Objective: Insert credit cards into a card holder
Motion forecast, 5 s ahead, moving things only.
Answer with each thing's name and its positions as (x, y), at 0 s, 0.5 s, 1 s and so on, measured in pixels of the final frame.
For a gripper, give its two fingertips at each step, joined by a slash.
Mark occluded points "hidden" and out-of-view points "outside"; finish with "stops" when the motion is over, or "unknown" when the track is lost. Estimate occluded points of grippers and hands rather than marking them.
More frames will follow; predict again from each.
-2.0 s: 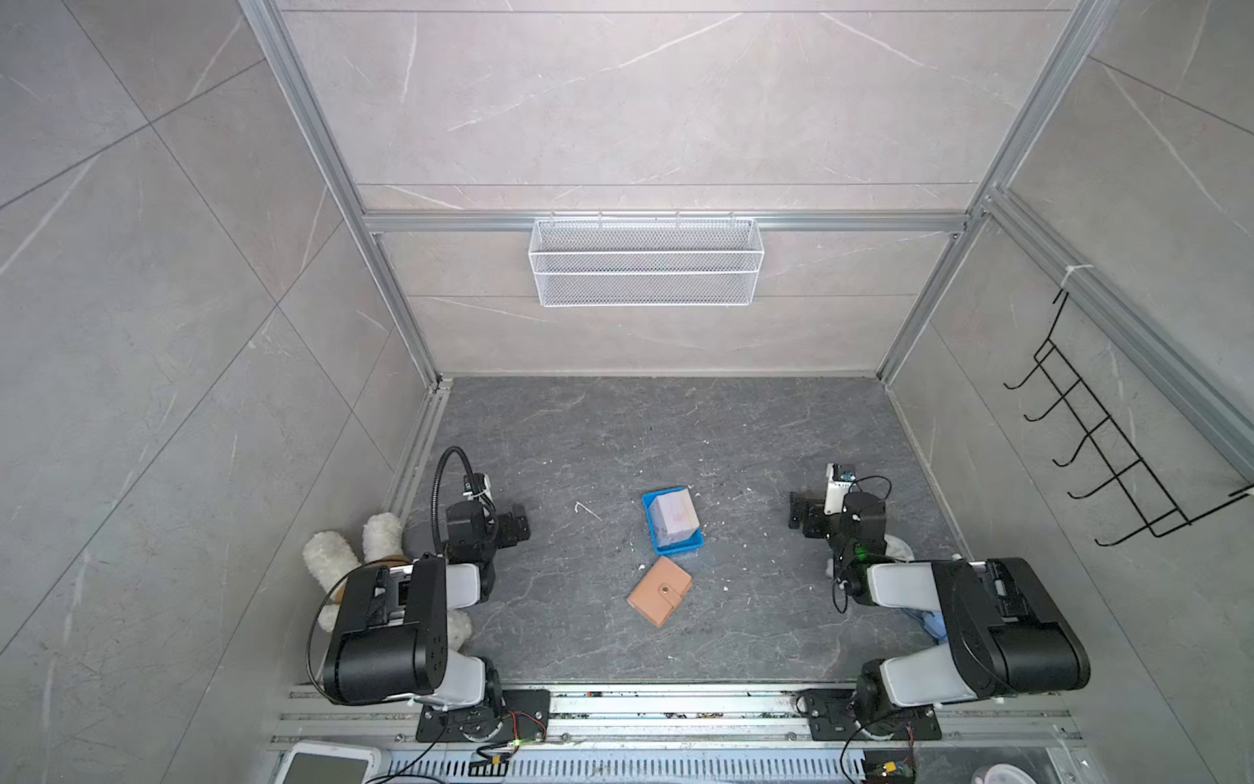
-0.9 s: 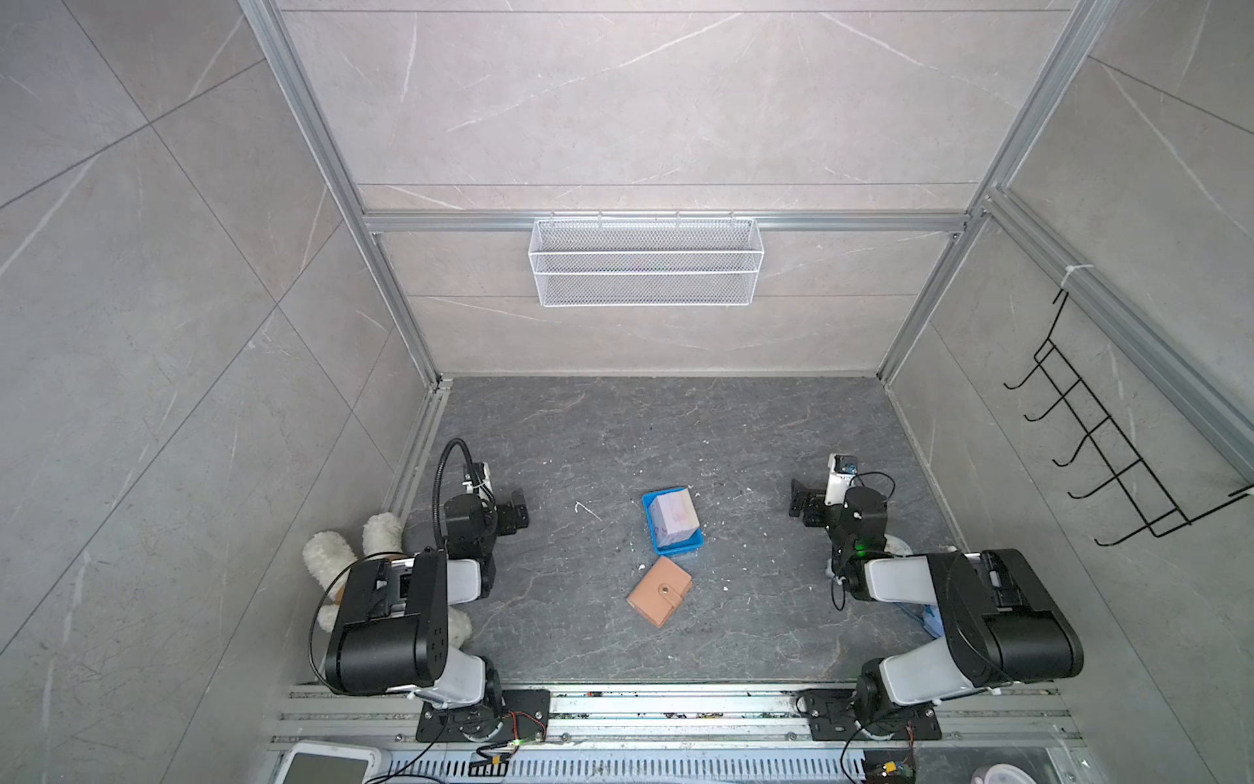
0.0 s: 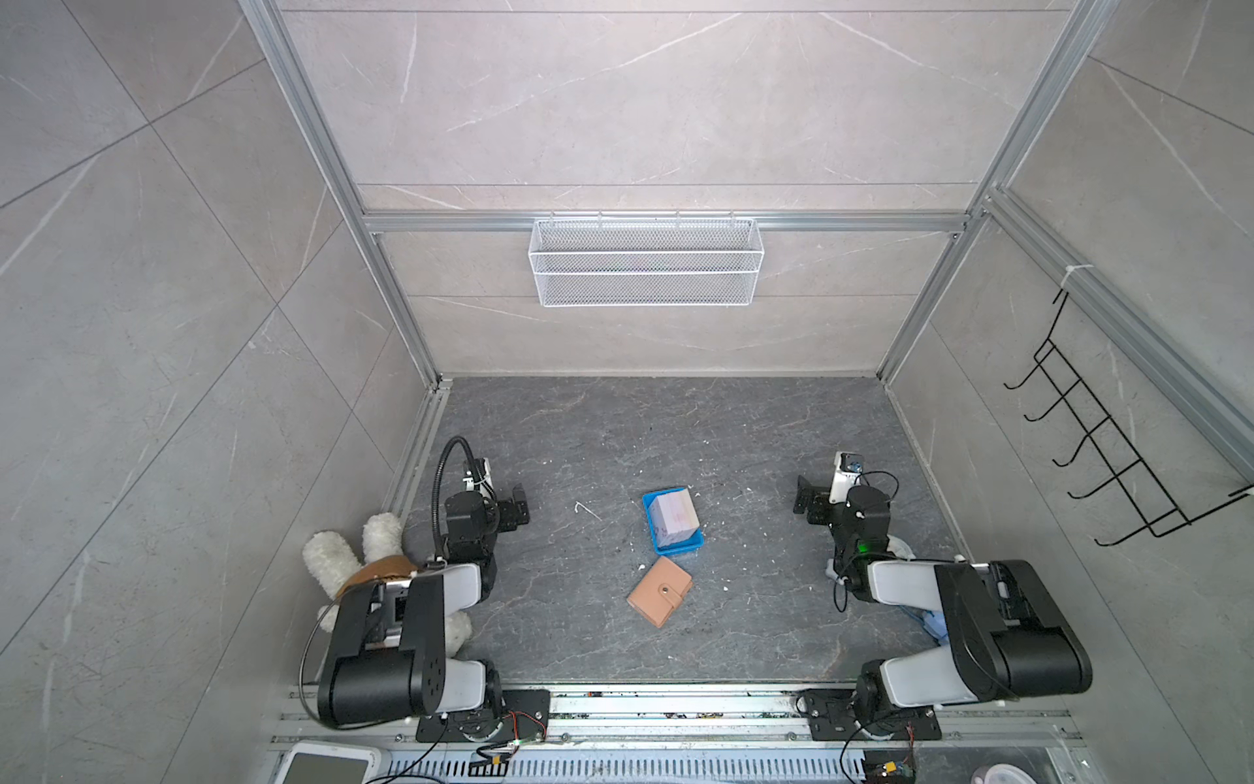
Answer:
robot's left gripper: (474, 493)/(521, 487) (508, 451)/(557, 446) (567, 518)/(608, 511) (593, 554)/(630, 542) (604, 557)/(639, 544) (621, 554)/(649, 543) (630, 544)/(655, 532) (633, 536)/(655, 523) (639, 536)/(659, 524) (648, 532)/(663, 522) (656, 529)/(670, 520)
robot's right gripper: (800, 478)/(847, 481) (805, 424)/(856, 434) (741, 486)/(786, 487) (712, 532)/(755, 532) (707, 529)/(750, 531) (690, 542)/(727, 542) (679, 532)/(716, 534) (675, 531)/(715, 532) (670, 530)/(707, 532) (674, 527)/(710, 529) (679, 523)/(719, 525)

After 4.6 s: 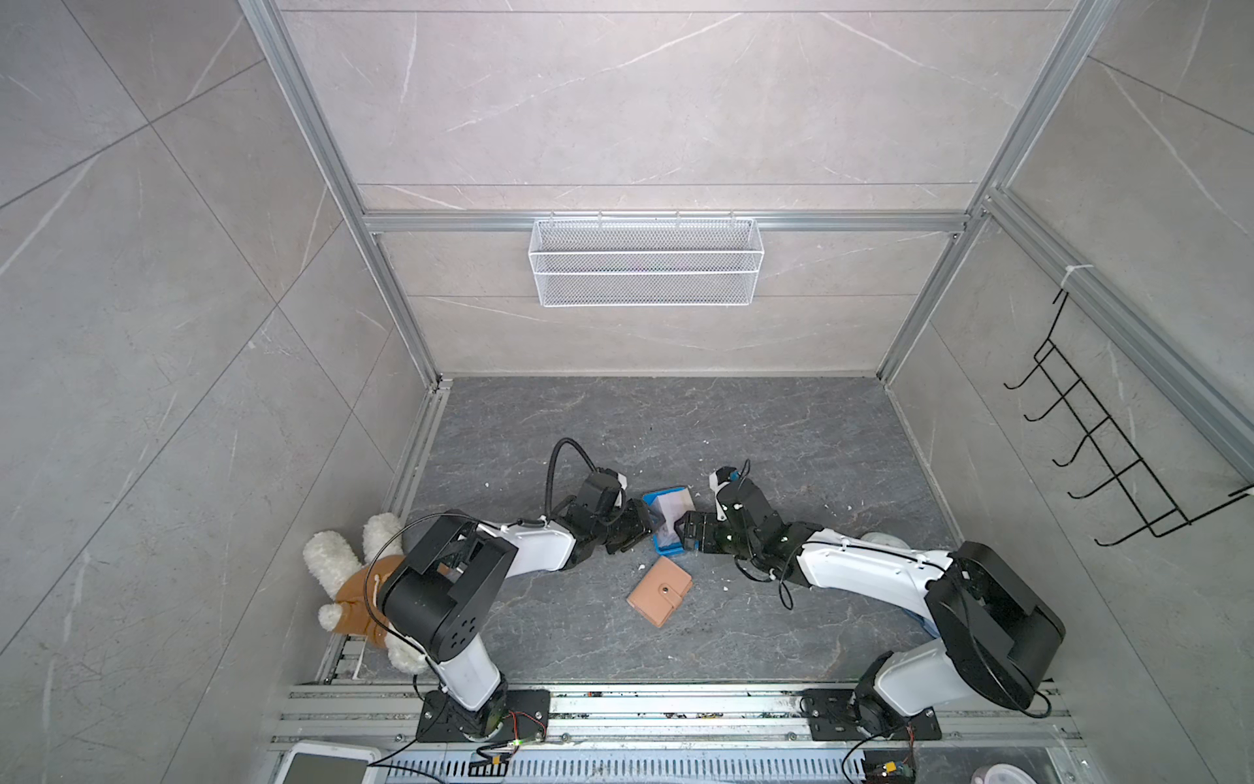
robot's left gripper: (650, 530)/(665, 520) (656, 529)/(670, 520) (659, 525)/(674, 515) (657, 523)/(673, 513) (655, 519)/(671, 509) (667, 508)/(682, 498) (656, 520)/(672, 511) (633, 553)/(651, 546) (624, 583)/(643, 576) (634, 589)/(653, 583) (651, 586)/(667, 580)
robot's right gripper: (675, 526)/(712, 528) (678, 524)/(717, 526) (680, 527)/(719, 529) (685, 525)/(725, 528) (687, 535)/(724, 537) (686, 541)/(720, 542) (688, 551)/(722, 550) (679, 583)/(713, 580) (684, 600)/(708, 599) (674, 606)/(692, 607) (677, 605)/(690, 607)

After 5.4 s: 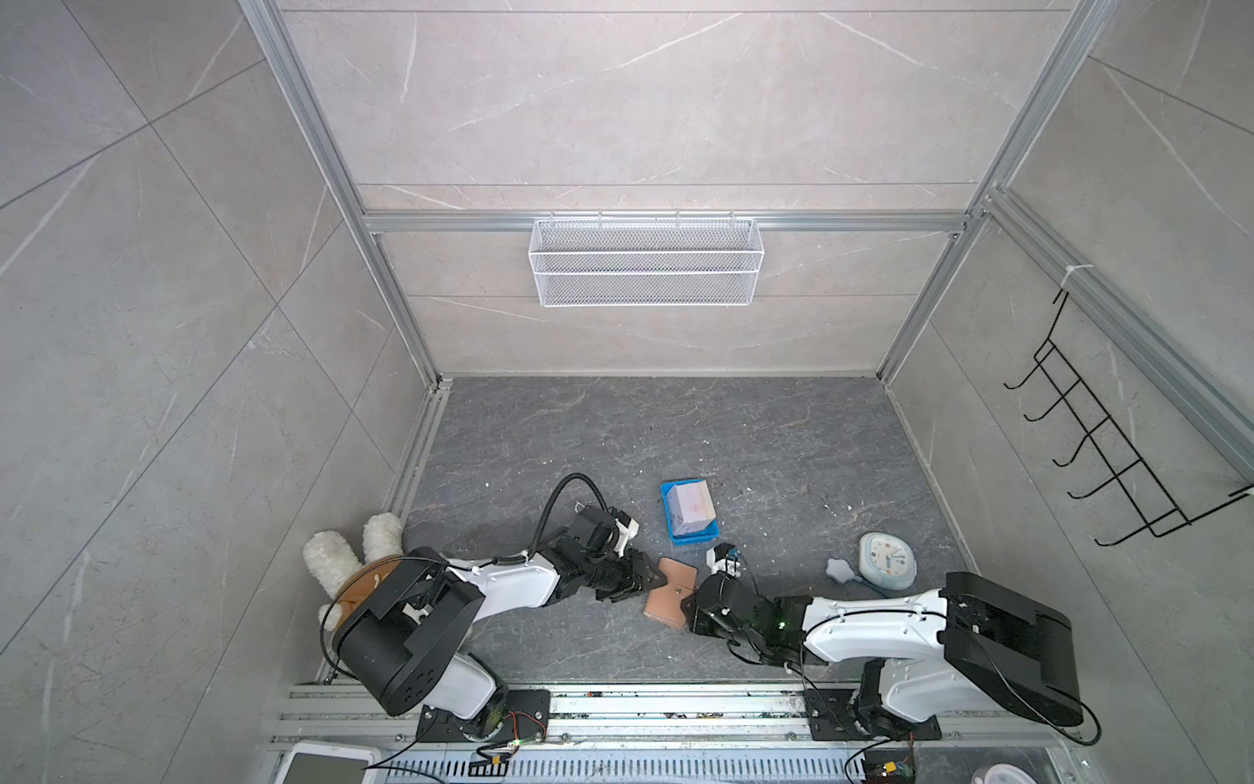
robot's left gripper: (650, 589)/(666, 583) (652, 596)/(669, 589) (659, 598)/(674, 591) (665, 595)/(672, 593) (679, 602)/(682, 601) stops
robot's right gripper: (682, 605)/(693, 607) (685, 606)/(693, 608) (687, 607)/(694, 608) (689, 607)/(697, 609) (700, 601)/(712, 601) (705, 602)/(719, 601) (696, 603)/(713, 602) (699, 598)/(713, 598) (703, 592)/(714, 592) (692, 600)/(705, 599) (687, 601)/(700, 600)

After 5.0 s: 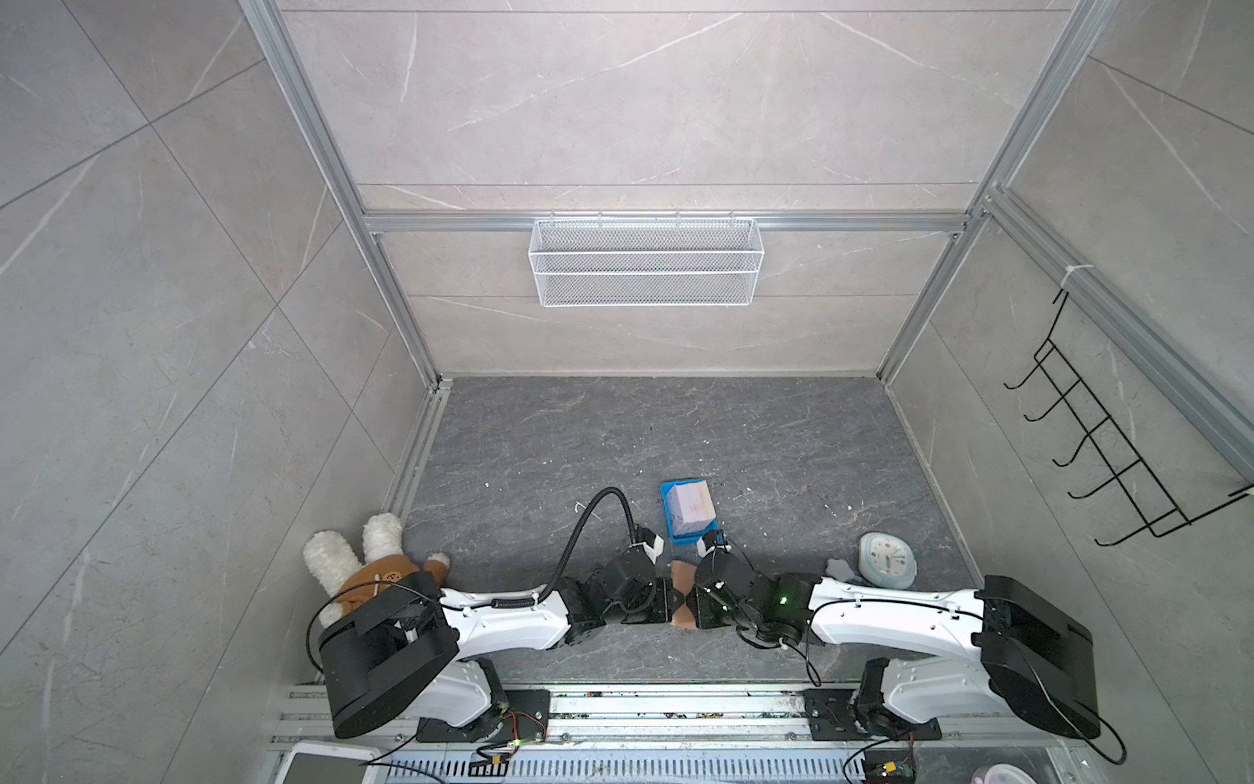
robot's left gripper: (680, 600)/(683, 600) (682, 598)/(685, 597) (682, 598)/(685, 598) (678, 600)/(685, 599) (659, 604)/(686, 599) stops
robot's right gripper: (687, 601)/(700, 600) (694, 595)/(703, 594) (705, 593)/(709, 592) (715, 589)/(716, 589) (723, 588)/(724, 588) (712, 591)/(713, 590) (707, 590)/(708, 589) (724, 592)/(726, 591) (736, 593)/(746, 592) (721, 592)/(740, 590) (683, 593)/(700, 590)

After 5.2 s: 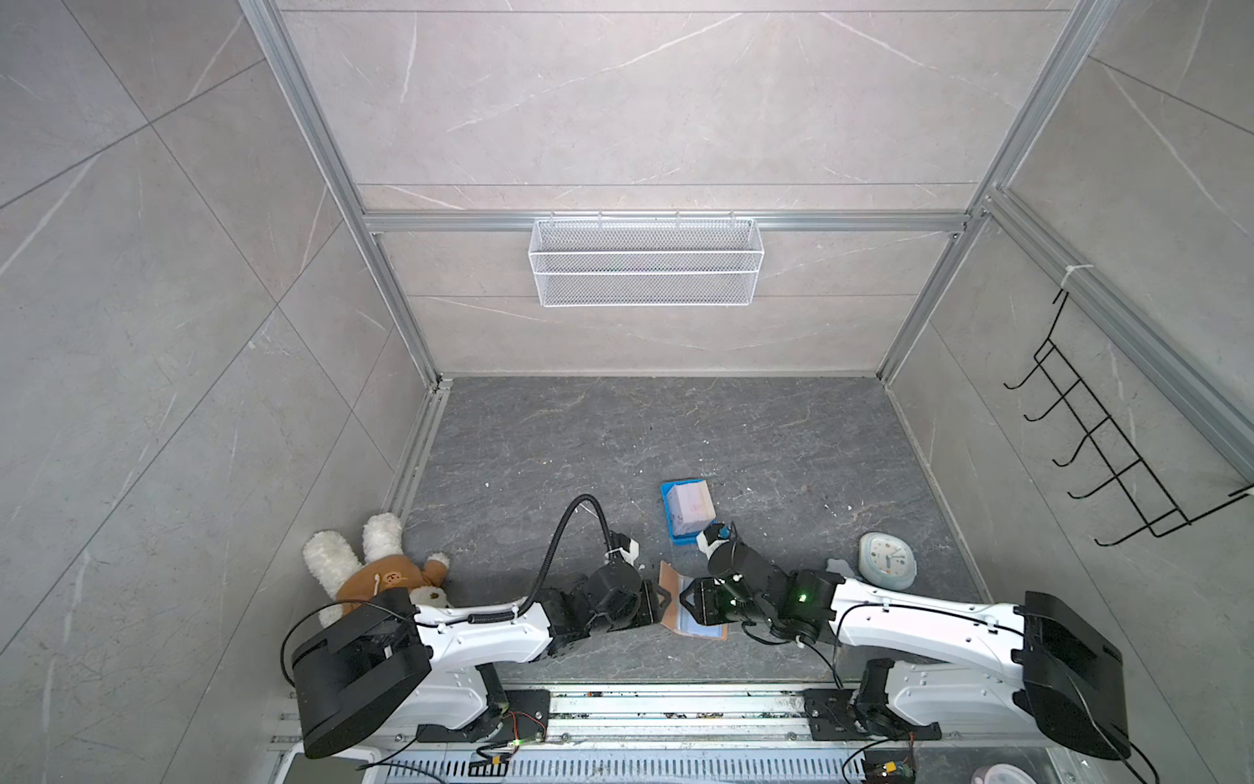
robot's right gripper: (680, 599)/(695, 597) (689, 605)/(702, 604) (673, 603)/(679, 602) (663, 604)/(666, 604) (665, 605)/(668, 605) (688, 598)/(691, 598) (714, 605)/(716, 605) (710, 592)/(711, 592) (715, 593)/(717, 593) (740, 619)/(741, 619) (737, 617)/(739, 617)

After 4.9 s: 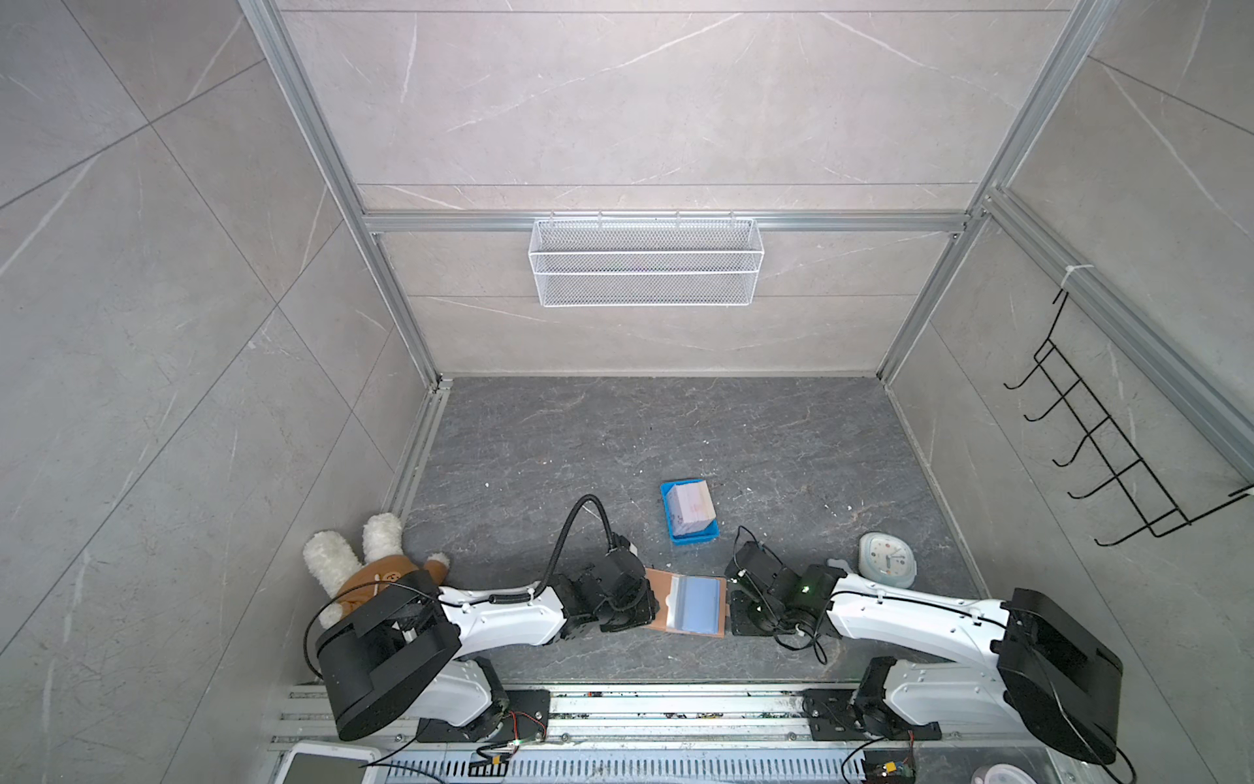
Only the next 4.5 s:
robot's right gripper: (739, 619)/(740, 619) (733, 602)/(735, 602) (718, 583)/(719, 583) (697, 591)/(698, 591) stops

